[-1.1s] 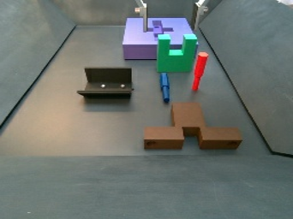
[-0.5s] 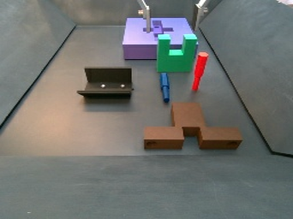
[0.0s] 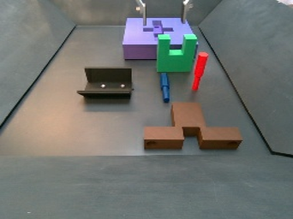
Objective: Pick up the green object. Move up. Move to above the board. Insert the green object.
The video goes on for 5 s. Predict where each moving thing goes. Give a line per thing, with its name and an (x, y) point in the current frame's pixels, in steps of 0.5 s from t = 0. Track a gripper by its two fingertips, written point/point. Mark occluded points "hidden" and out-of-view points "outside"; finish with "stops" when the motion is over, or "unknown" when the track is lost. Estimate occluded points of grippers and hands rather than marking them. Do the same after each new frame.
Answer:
green U-shaped block: (176, 54) (176, 54) (176, 54) (176, 54) (176, 52) (175, 51) (173, 52) (174, 36) (180, 0) hidden hidden
gripper: (145, 23)/(181, 21) (145, 32)/(176, 30) (146, 44)/(176, 42) (147, 48)/(176, 46) (154, 47)/(167, 46) (154, 47)/(167, 46) (153, 47)/(166, 46) (153, 31)/(167, 31) outside outside outside

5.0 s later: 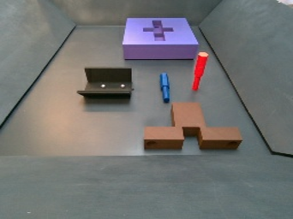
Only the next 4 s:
green U-shaped block: hidden hidden hidden hidden hidden (158, 7) (159, 15) (160, 18) (160, 24)
gripper: outside outside outside outside outside (140, 1)/(151, 1) (141, 8)/(152, 8) (143, 11)/(154, 12) (143, 18)/(154, 19)

